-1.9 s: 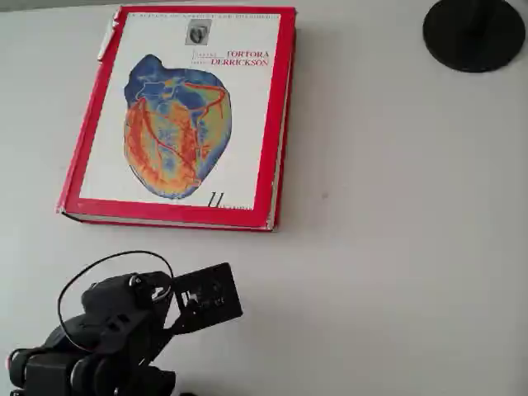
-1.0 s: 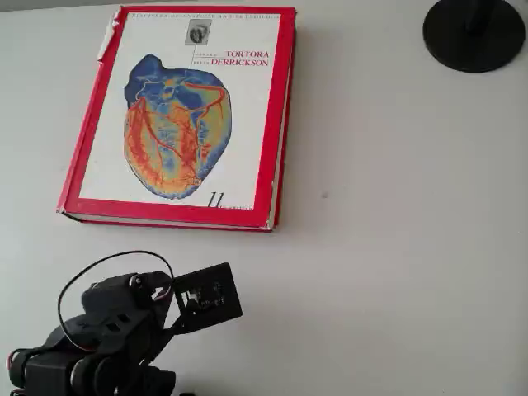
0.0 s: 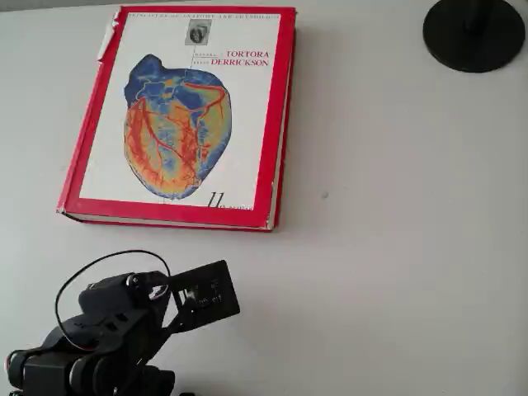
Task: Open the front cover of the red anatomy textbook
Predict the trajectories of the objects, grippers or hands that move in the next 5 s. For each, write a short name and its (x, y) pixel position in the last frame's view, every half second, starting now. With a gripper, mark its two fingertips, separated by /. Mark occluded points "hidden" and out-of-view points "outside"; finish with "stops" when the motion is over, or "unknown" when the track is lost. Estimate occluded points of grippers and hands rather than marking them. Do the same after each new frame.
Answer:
red anatomy textbook front cover: (186, 112) (186, 112) (186, 112) (186, 112) (186, 112) (185, 111) (183, 107) (162, 90) (120, 78) (64, 75) (39, 85)
black robot gripper: (162, 276)/(164, 286) (197, 256)/(201, 274) (210, 218)/(219, 247) (212, 206)/(221, 234) (222, 200)/(227, 222) (230, 193)/(231, 210) (225, 182)/(226, 196) (192, 141)/(195, 155) (113, 107)/(117, 122) (29, 101)/(35, 113) outside

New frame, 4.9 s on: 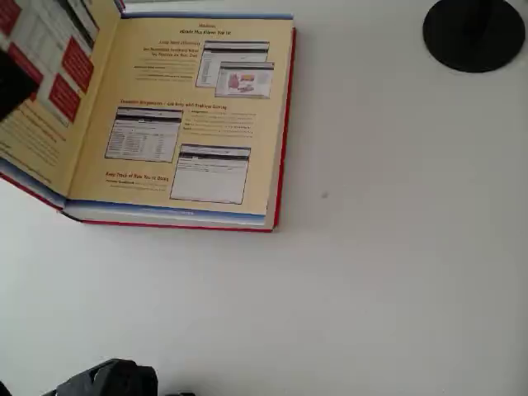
red anatomy textbook front cover: (40, 84) (35, 91) (33, 107) (33, 114) stops
black robot gripper: outside outside outside (4, 120)/(16, 153) (154, 222)/(158, 233) (165, 240)/(168, 251) (176, 258)/(179, 269) (183, 269)/(186, 280) stops

